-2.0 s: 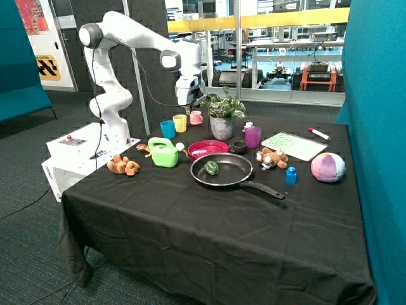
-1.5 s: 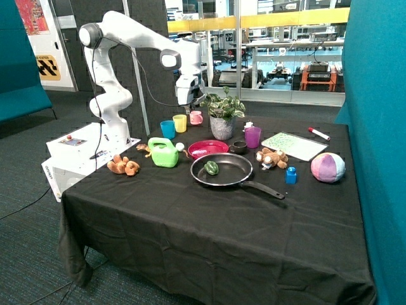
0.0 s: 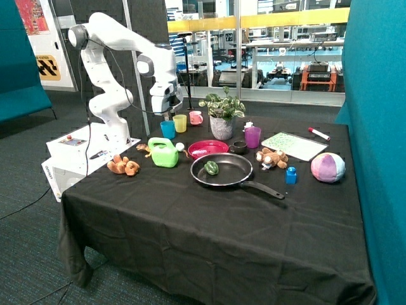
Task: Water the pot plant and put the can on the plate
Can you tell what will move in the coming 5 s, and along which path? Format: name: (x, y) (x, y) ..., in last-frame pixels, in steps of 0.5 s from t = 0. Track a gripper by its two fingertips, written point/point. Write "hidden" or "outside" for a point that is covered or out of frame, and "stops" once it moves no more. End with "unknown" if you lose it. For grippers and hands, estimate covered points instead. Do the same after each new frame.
gripper: (169, 120)/(173, 117) (163, 124)/(168, 121) (159, 127)/(165, 123) (155, 127)/(163, 123) (150, 130)/(159, 126) (151, 136)/(159, 132) (154, 140)/(162, 135) (155, 143)/(162, 138) (157, 144)/(164, 140) (160, 143)/(162, 142) (162, 142)/(165, 141)

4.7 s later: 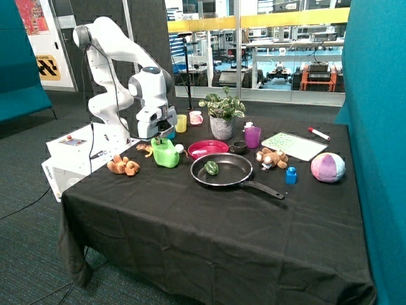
green watering can: (166, 153) (169, 150) (173, 141) (177, 133) (180, 127) (182, 121) (184, 115) (187, 111) (190, 109) (192, 106) (194, 106)
gripper: (160, 143)/(163, 142) (164, 140)/(166, 139) (168, 132)/(170, 131) (173, 125)/(174, 123) (176, 117)/(177, 116) (178, 112)/(179, 111) (180, 107)/(181, 106) (183, 103)/(184, 102) (186, 101)/(186, 100) (190, 99)/(190, 98) (192, 98)/(192, 97)

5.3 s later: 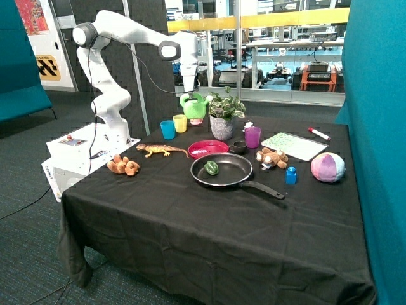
green watering can: (195, 105) (192, 107) (190, 108) (187, 110) (183, 114) (183, 118) (187, 122) (190, 126) (194, 130) (198, 133) (201, 136)
gripper: (192, 98)/(192, 98) (191, 99)/(191, 98) (188, 100)/(188, 99) (183, 102)/(184, 101) (179, 105)/(180, 104) (179, 108)/(180, 107) (182, 112)/(183, 111) (185, 116)/(187, 115) (189, 120)/(191, 119) (194, 124)/(195, 123) (197, 127)/(199, 126)

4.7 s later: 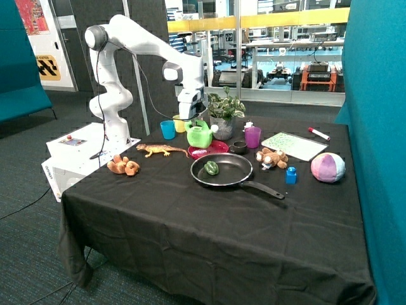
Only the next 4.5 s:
green watering can: (200, 134) (202, 137) (204, 139) stops
gripper: (195, 125)/(197, 124) (198, 128)/(199, 127) (199, 131)/(201, 130) (201, 132)/(202, 131) (201, 132)/(203, 131) (200, 132)/(203, 129) (197, 130)/(202, 125) (195, 125)/(200, 121) (195, 120)/(199, 117) unknown

